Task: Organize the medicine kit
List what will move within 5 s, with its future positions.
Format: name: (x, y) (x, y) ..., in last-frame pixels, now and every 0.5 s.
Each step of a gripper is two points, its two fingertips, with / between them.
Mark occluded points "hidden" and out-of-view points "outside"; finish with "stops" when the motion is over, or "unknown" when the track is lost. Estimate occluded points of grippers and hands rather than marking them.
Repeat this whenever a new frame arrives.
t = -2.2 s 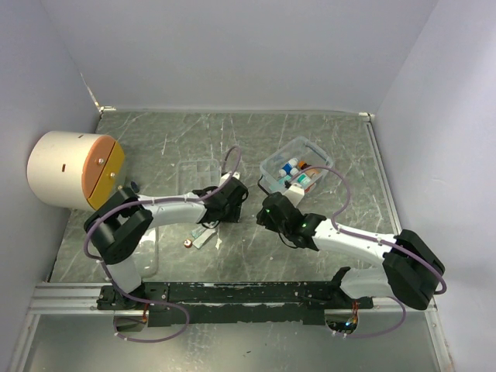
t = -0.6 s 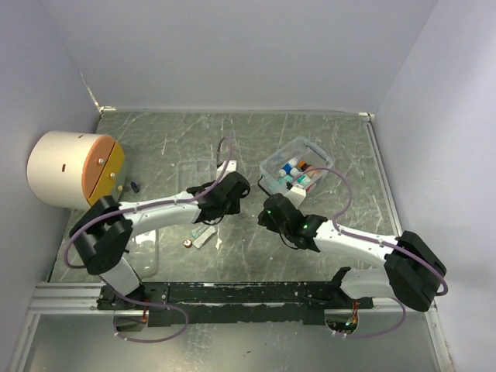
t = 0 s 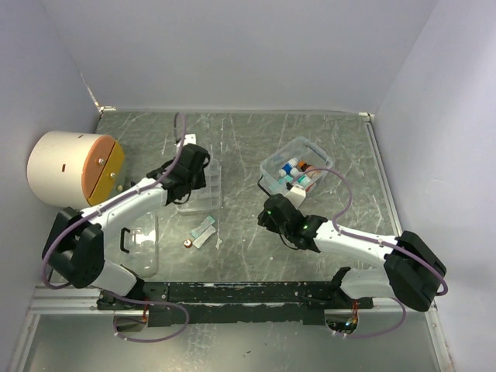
robot's left gripper: (192, 180)/(201, 179) (180, 182)/(189, 182) (184, 179)/(194, 178) (180, 173)/(196, 172) (153, 171)/(179, 166) (134, 196)/(160, 191) (122, 201)/(148, 192) (119, 202)/(146, 192) stops
robot's right gripper: (260, 216)/(270, 220) (259, 218)/(269, 221) (257, 219)/(267, 222) (253, 219)/(263, 222) (227, 218)/(244, 216) (191, 234)/(203, 228) (180, 242)/(192, 237) (185, 241)/(193, 237) (187, 242)/(193, 239) (183, 236)/(189, 233) (213, 187)/(219, 186)

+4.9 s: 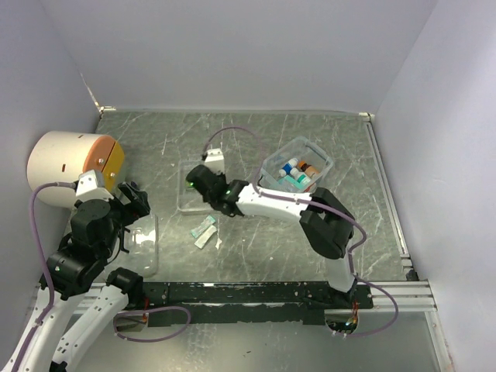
robot's left gripper: (118, 202)/(144, 192) (119, 202)/(145, 192) (120, 202)/(146, 192) (120, 202)/(147, 192) (120, 202)/(147, 192) (120, 202)/(147, 192) (144, 198)/(167, 194) (197, 223)/(212, 224) (195, 223)/(206, 224) (198, 224)/(205, 225) (200, 223)/(205, 225)
robot's right gripper: (208, 191)/(214, 190) (215, 186)/(221, 185) (215, 186)/(221, 185) (213, 186)/(219, 185) (214, 188)/(220, 186) (211, 188)/(222, 186) (218, 192)/(231, 190) (234, 214)/(245, 213) (236, 219)/(245, 219) stops

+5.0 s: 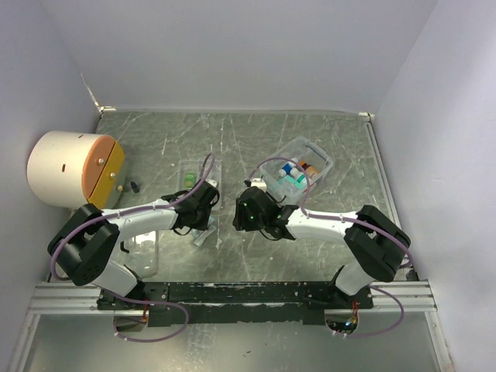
teal sachet: (202, 226) hidden hidden hidden hidden hidden (195, 204) hidden hidden hidden hidden
white sachet: (205, 237) (205, 237) (205, 237) (205, 237) (205, 237) (205, 237) (205, 237) (205, 237) (205, 237) (204, 234) (203, 224)
robot's left gripper: (200, 223)/(205, 225) (207, 209)/(207, 209) (202, 188)/(202, 188) (201, 194)/(201, 194) (199, 199)/(199, 199) (197, 196)/(198, 203) (202, 173)/(210, 186) (202, 203)/(218, 219) (211, 213)/(218, 221) (211, 223)/(218, 232) (213, 228)/(214, 229)

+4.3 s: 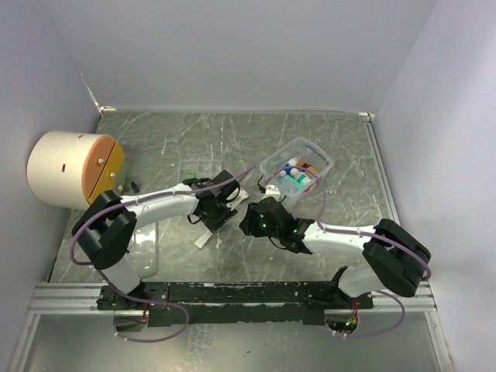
white sachet: (205, 237) (204, 228) (203, 218) hidden hidden hidden hidden hidden (195, 202) stops
robot's left gripper: (209, 221)/(216, 230) (212, 226)/(216, 232) (215, 226)/(215, 226) (215, 205)/(215, 205) (204, 203)/(204, 203) (210, 195)/(210, 197) (210, 197)/(210, 198) (205, 193)/(206, 203) (202, 159)/(211, 184) (161, 150)/(190, 160) (178, 192)/(201, 198)
robot's right gripper: (241, 224)/(249, 224) (243, 223)/(252, 223) (245, 222)/(253, 222) (246, 221)/(254, 221) (245, 223)/(253, 223) (245, 223)/(253, 223) (245, 223)/(253, 223) (244, 223)/(252, 223) (245, 221)/(254, 221) (244, 188)/(258, 188) (263, 165)/(283, 166)

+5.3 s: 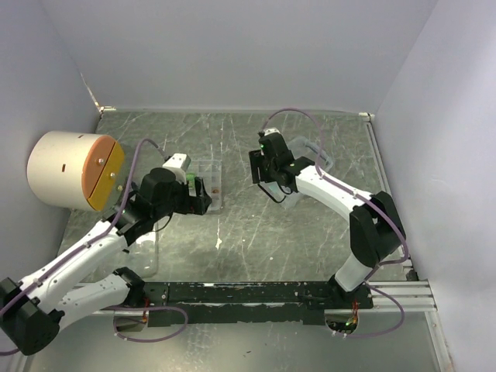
small round red tin: (215, 190) (215, 190) (215, 190) (215, 190) (215, 190) (213, 190) (219, 187) (231, 179) (241, 177) (247, 184) (255, 190)
teal sachet: hidden hidden (195, 204) (195, 204) (195, 204) (194, 203) (198, 197) (207, 189) (215, 185) (221, 192) (230, 198)
white sachet: hidden hidden (195, 202) (195, 202) (195, 202) (193, 202) (197, 196) (206, 187) (214, 184) (221, 190) (229, 196)
clear divided tray: (198, 185) (198, 185) (198, 185) (198, 185) (198, 185) (197, 185) (204, 179) (216, 169) (227, 164) (234, 171) (241, 179)
clear bin of medicine bottles: (296, 170) (287, 177) (281, 182) (278, 183) (276, 182) (276, 182) (274, 182) (272, 181) (265, 183) (251, 190) (248, 191)
robot's left gripper: (187, 195)/(210, 199) (197, 181)/(216, 181) (191, 177)/(205, 176) (195, 182)/(205, 182) (196, 183)/(206, 183) (197, 181)/(203, 181) (194, 174)/(199, 174) (207, 159)/(213, 160) (232, 159)/(237, 160) (236, 168)/(241, 169) (240, 175)/(246, 177)
robot's right gripper: (254, 176)/(271, 173) (244, 187)/(258, 181) (242, 197)/(253, 191) (247, 181)/(259, 177) (249, 180)/(262, 176) (271, 171)/(288, 173) (304, 175)/(322, 184) (295, 186)/(301, 189) (282, 185)/(287, 187) (263, 192)/(270, 195) (282, 189)/(290, 193)

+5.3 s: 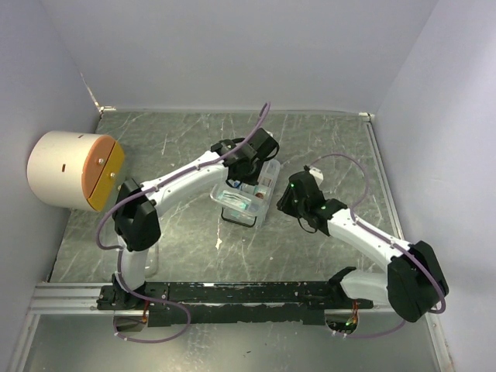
clear lid with black handle: (133, 245) (133, 245) (133, 245) (133, 245) (133, 245) (133, 245) (133, 245) (133, 245) (133, 245) (133, 245) (146, 234)
robot's left gripper: (246, 178)/(252, 180) (248, 176)/(253, 178) (247, 177)/(252, 179) (247, 177)/(253, 179) (248, 179)/(253, 181) (245, 178)/(254, 181) (240, 170)/(256, 175) (173, 188)/(195, 185) (146, 225)/(170, 214) (139, 233)/(160, 218) (156, 222)/(175, 210)
robot's right gripper: (278, 203)/(285, 206) (265, 204)/(274, 207) (270, 203)/(279, 206) (276, 203)/(284, 207) (276, 204)/(284, 208) (275, 205)/(284, 209) (276, 203)/(284, 207) (276, 202)/(284, 206) (276, 201)/(285, 205) (276, 202)/(285, 206) (280, 199)/(289, 203)

